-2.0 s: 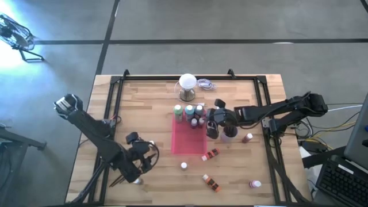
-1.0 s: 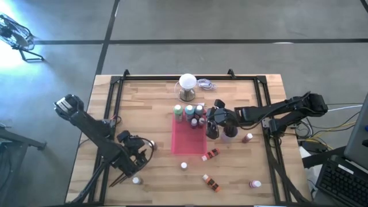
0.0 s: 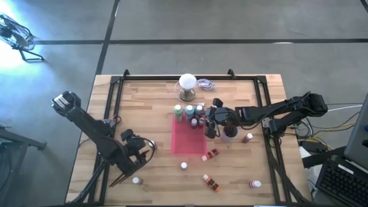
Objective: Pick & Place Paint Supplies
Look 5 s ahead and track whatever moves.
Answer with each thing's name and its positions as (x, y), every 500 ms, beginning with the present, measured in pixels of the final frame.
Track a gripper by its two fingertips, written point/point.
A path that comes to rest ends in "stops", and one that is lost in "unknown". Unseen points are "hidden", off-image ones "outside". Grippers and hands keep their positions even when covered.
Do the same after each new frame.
brown paint bottle with white cap: (153, 145) (153, 145) (153, 145) (153, 145) (153, 146) (154, 146) (164, 136) (176, 124) (183, 121) stops
robot's left gripper: (144, 140)/(149, 150) (149, 137)/(154, 147) (151, 137)/(155, 147) (152, 138)/(156, 147) (153, 140)/(155, 145) (154, 142)/(156, 146) (165, 135)/(167, 140) (175, 118)/(178, 122) (184, 117)/(186, 121) stops
robot's right gripper: (199, 119)/(200, 114) (199, 119)/(200, 114) (199, 120)/(201, 114) (199, 119)/(201, 114) (200, 119)/(201, 115) (202, 114)/(203, 112) (211, 103)/(213, 100) (224, 87)/(228, 83) (230, 80)/(235, 77) (228, 77)/(232, 74) (228, 75)/(231, 73)

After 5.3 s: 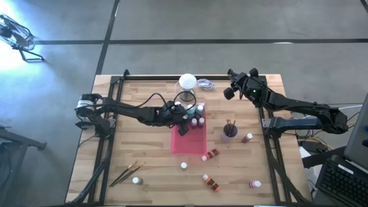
robot's left gripper: (185, 115)/(187, 119) (184, 115)/(187, 119) (183, 112)/(186, 118) (178, 122)/(181, 127) (162, 111)/(166, 117) (153, 104)/(159, 109) (164, 111)/(168, 117) (167, 114)/(169, 120) stops
robot's right gripper: (229, 75)/(231, 73) (228, 76)/(230, 74) (227, 76)/(231, 73) (226, 77)/(231, 73) (216, 88)/(220, 83) (227, 108)/(229, 103) (234, 120)/(236, 116) (250, 132)/(252, 129) (250, 137)/(255, 132) (247, 140)/(252, 135) (247, 140)/(253, 135)

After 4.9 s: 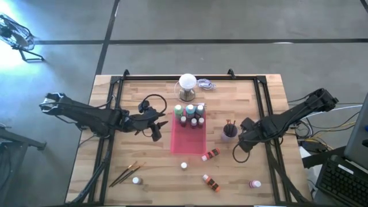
red paint bottle with white cap: hidden hidden hidden hidden hidden hidden (205, 135) (198, 128) (197, 127) (200, 129) (200, 129)
robot's right gripper: (248, 140)/(253, 135) (247, 139)/(252, 134) (247, 138)/(251, 134) (247, 138)/(250, 135) (245, 141)/(247, 138) (229, 141)/(231, 137) (209, 135)/(209, 130) (204, 129)/(204, 125) stops

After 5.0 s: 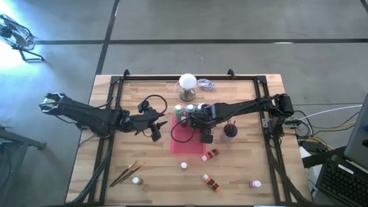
robot's left gripper: (164, 115)/(167, 121) (164, 115)/(167, 121) (164, 115)/(167, 121) (161, 125)/(163, 131) (141, 133)/(144, 138) (132, 145)/(136, 149) (133, 150)/(136, 153) (135, 155)/(138, 158) (134, 157)/(138, 161) (135, 160)/(138, 163) (133, 161)/(136, 164)
robot's right gripper: (202, 129)/(202, 124) (203, 130)/(204, 123) (208, 122)/(209, 116) (222, 88)/(223, 87) (223, 84)/(223, 84) (223, 78)/(223, 78) (222, 84)/(222, 84) (220, 87)/(220, 87) stops

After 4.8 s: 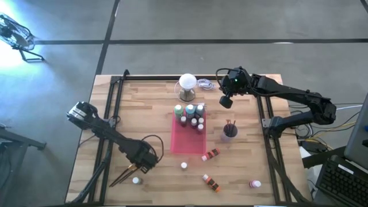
black-handled paintbrush: (123, 174) (123, 173) (126, 168) (143, 145) (161, 116) (171, 113) (179, 116) (188, 119) stops
robot's left gripper: (133, 160)/(136, 163) (134, 162)/(135, 163) (136, 159)/(137, 159) (149, 136)/(149, 136) (163, 107)/(163, 107) (178, 110)/(178, 110) (188, 115)/(188, 115) stops
robot's right gripper: (219, 89)/(219, 89) (219, 89)/(219, 89) (219, 91)/(219, 91) (218, 93)/(218, 93) (208, 98)/(208, 98) (201, 104)/(201, 104) (199, 118)/(199, 116) (196, 122)/(196, 115) (191, 122)/(191, 115) (189, 121)/(189, 115) (186, 121)/(186, 117)

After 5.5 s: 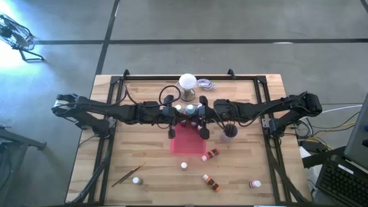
black-handled paintbrush: (190, 120) (190, 120) (190, 121) (200, 115) (215, 113) (230, 116) (233, 123) (232, 124) stops
robot's left gripper: (189, 117)/(189, 117) (189, 116)/(189, 119) (186, 110)/(188, 121) (168, 99)/(172, 108) (164, 98)/(168, 107) stops
robot's right gripper: (186, 119)/(186, 118) (187, 120)/(187, 119) (188, 120)/(188, 120) (194, 114)/(194, 114) (217, 105)/(217, 105) (229, 112)/(229, 112) (234, 116)/(234, 116) (233, 119)/(233, 119) (232, 122)/(232, 121) (231, 124)/(231, 124) (231, 125)/(232, 122)

